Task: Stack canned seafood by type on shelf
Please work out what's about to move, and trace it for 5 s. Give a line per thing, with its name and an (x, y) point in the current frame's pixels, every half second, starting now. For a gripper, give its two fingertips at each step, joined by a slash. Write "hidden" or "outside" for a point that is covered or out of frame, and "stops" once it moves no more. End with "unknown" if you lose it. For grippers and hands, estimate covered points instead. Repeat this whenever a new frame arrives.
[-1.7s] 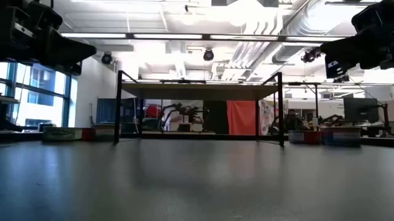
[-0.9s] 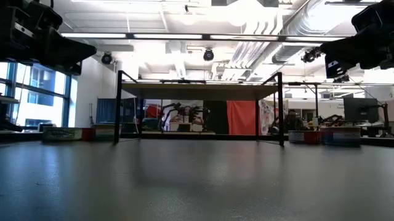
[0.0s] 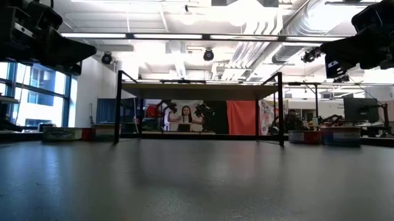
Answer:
right gripper: (320, 48)/(322, 46) (320, 48)/(322, 46) (320, 48)/(322, 46) (318, 42)/(320, 39) (315, 33)/(317, 31) (313, 28)/(315, 26) outside outside outside outside outside

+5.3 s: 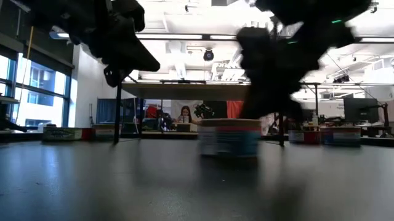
blue and pink can: (229, 138) (214, 138) (199, 137) (179, 132) (154, 125) (132, 121) (111, 120) (105, 120) (98, 120) (133, 93) (167, 66)
left gripper: (159, 68)/(158, 65) (165, 89)/(164, 86) (172, 109)/(171, 108) (159, 123)/(159, 120) (133, 131)/(134, 127) (122, 103)/(122, 100) (120, 51)/(119, 48) outside outside outside outside
right gripper: (240, 123)/(242, 121) (236, 127)/(237, 125) (232, 132)/(232, 130) (218, 118)/(217, 115) (197, 91)/(196, 88) (173, 73)/(171, 70) (147, 61)/(145, 58) (123, 89)/(114, 84) (121, 129)/(113, 122) (147, 99)/(143, 94) (173, 69)/(172, 66)

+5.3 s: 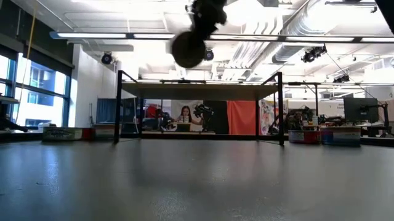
blue and pink can: (188, 50) (250, 66) (248, 74) (247, 76) (247, 75) (244, 79) stops
right gripper: (188, 52)/(190, 49) (251, 68)/(249, 65) (249, 79)/(246, 76) (249, 82)/(246, 79) (247, 80)/(246, 77) (247, 77)/(245, 75) (241, 60)/(238, 58) (267, 49)/(263, 47) outside outside outside

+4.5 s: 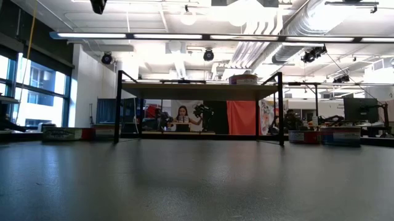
green can: hidden hidden hidden hidden hidden (215, 140) (213, 133) (210, 127) (208, 122) (207, 122) (205, 122)
left gripper: outside outside outside outside outside (199, 124)/(200, 122) (196, 126)/(197, 124) (193, 128)/(194, 125) (189, 124)/(190, 122) (178, 99)/(178, 97) (167, 74)/(166, 72)
right gripper: outside outside outside outside outside (264, 144)/(261, 142) (250, 129)/(247, 126) (236, 113)/(234, 111) (224, 100)/(222, 96) (219, 91)/(217, 88) (214, 82)/(212, 79)

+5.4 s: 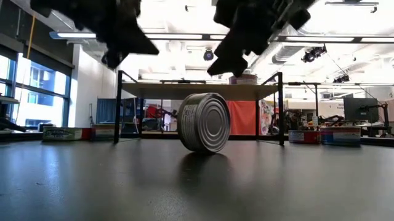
green can: (204, 123) (198, 122) (191, 106) (184, 79) (206, 57) (215, 71) (218, 78) (217, 81) stops
right gripper: (211, 75)/(207, 72) (220, 104)/(207, 98) (215, 98)/(199, 92) (199, 69)/(185, 66) (209, 55)/(207, 53) (219, 71)/(217, 69) (226, 75)/(224, 73) (230, 71)/(229, 69) (246, 65)/(244, 63) (277, 58)/(275, 55) (323, 91)/(320, 89)

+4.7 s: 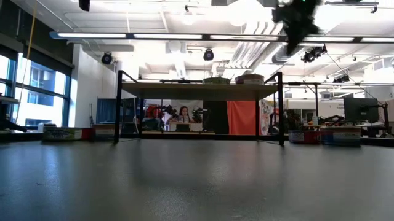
blue and pink can: (340, 136) (340, 136) (347, 137) (353, 137) (323, 138) (244, 138) (197, 138) (195, 138) (194, 138) (189, 133) (189, 125)
left gripper: outside outside outside outside (143, 12)/(142, 10) (159, 49)/(158, 47) (165, 81)/(165, 78) (178, 109)/(178, 106) (183, 120)/(183, 117) (179, 120)/(179, 118) (173, 126)/(174, 123)
right gripper: (289, 55)/(288, 52) (345, 115)/(342, 114) (354, 121)/(351, 120) (363, 127)/(360, 125) (332, 127)/(329, 125) (249, 125)/(247, 123) (236, 108)/(234, 107) (248, 133)/(245, 130) (233, 140)/(230, 138) (221, 124)/(219, 121) (200, 94)/(198, 91)

